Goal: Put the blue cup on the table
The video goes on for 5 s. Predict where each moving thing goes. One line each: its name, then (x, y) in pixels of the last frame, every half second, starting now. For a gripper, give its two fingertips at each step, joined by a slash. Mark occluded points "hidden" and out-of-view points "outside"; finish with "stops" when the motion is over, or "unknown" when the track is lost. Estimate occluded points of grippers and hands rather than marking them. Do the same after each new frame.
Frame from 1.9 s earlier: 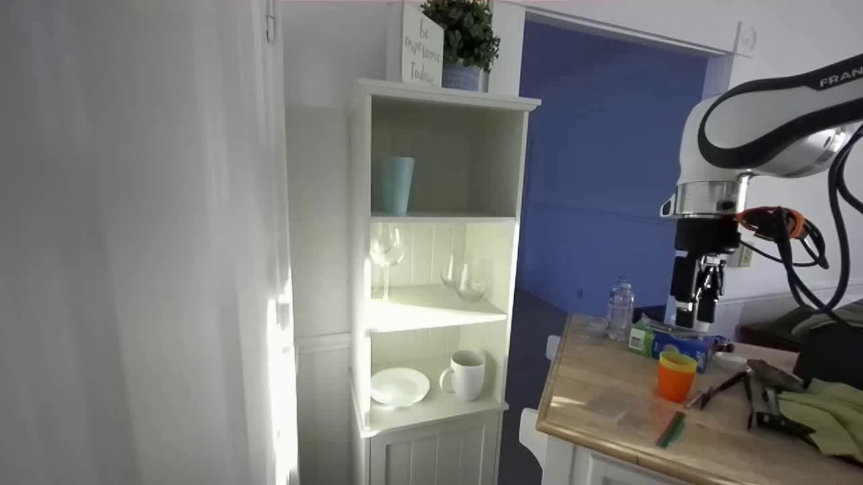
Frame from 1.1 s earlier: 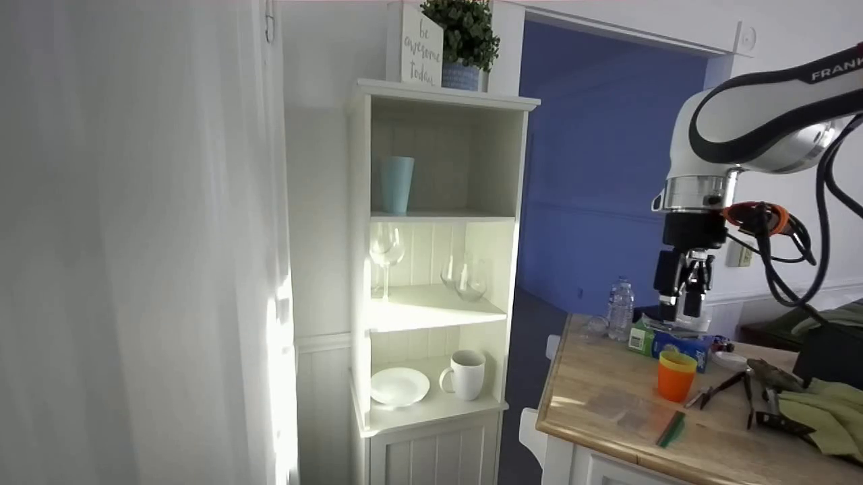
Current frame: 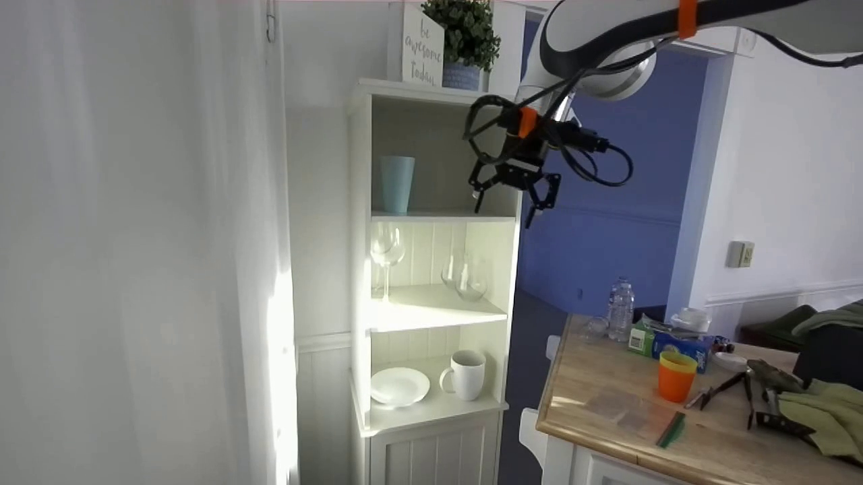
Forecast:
gripper: (526, 227)/(480, 213) (490, 206)/(450, 187) (483, 204)/(446, 183) (464, 200)/(436, 174) (444, 195)/(420, 166) (436, 185)/(417, 153) (424, 187)/(408, 152) (424, 193)/(410, 158) (424, 201)/(409, 167) (438, 210)/(419, 180) (441, 185)/(422, 154)

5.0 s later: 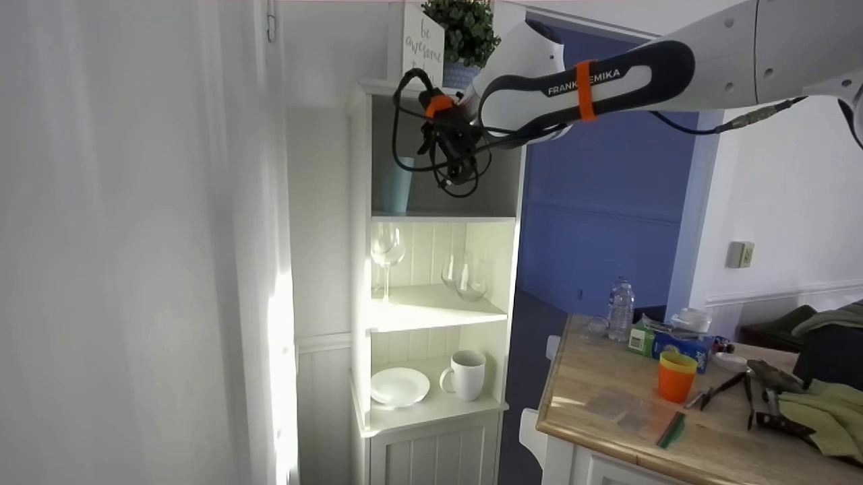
gripper: (441, 185)/(422, 154) (435, 177)/(418, 145) (417, 185)/(404, 151) (417, 197)/(404, 164) (421, 211)/(404, 181) (423, 204)/(412, 186) (418, 195)/(416, 192) (419, 181)/(411, 164) (417, 188)/(405, 155) (408, 190)/(402, 166) (400, 180)/(399, 174)

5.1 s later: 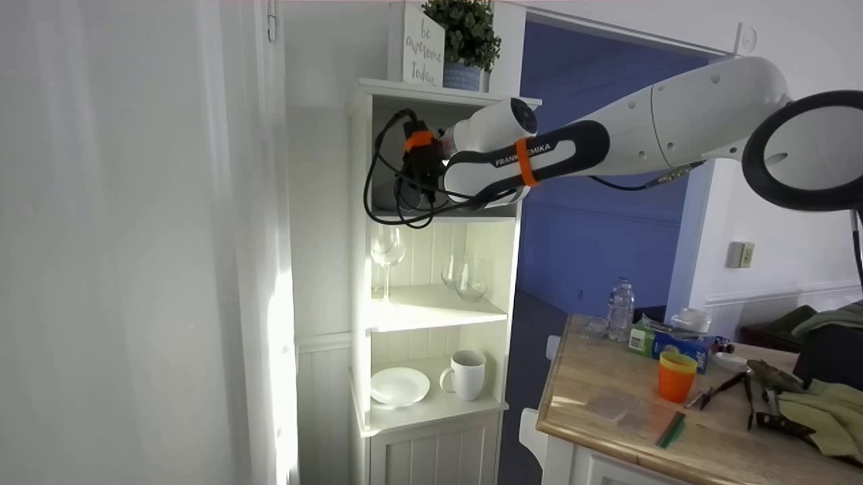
light blue cup: (402, 195) (405, 191) (414, 186) (447, 180) (497, 180) (554, 218) (611, 256) (623, 274) (627, 289) (631, 304) (630, 313)
gripper: (399, 179)/(398, 175) (396, 175)/(396, 173) (416, 164)/(416, 163) (442, 161)/(441, 160) (498, 141)/(496, 139) (561, 183)/(559, 182) (600, 234)/(598, 234) (620, 263)/(619, 262) (619, 264)/(617, 263) (618, 284)/(617, 283) (620, 294)/(618, 294)

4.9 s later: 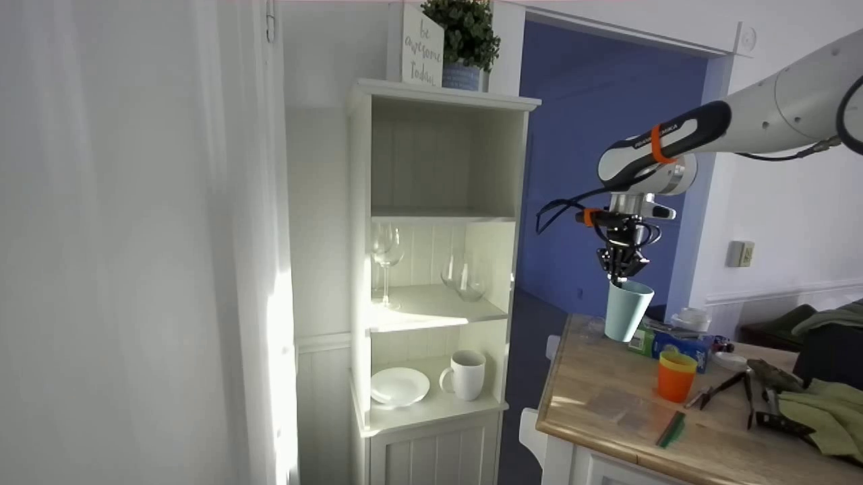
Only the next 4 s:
light blue cup: (626, 310) (640, 323) (650, 337) (657, 341) (662, 347) (666, 353) stops
gripper: (617, 291)/(616, 291) (633, 305)/(632, 305) (646, 321)/(645, 320) (658, 324)/(658, 324) (664, 332)/(664, 331) (670, 340)/(669, 337) (666, 322)/(662, 314) (664, 276)/(644, 269) (677, 259)/(643, 254)

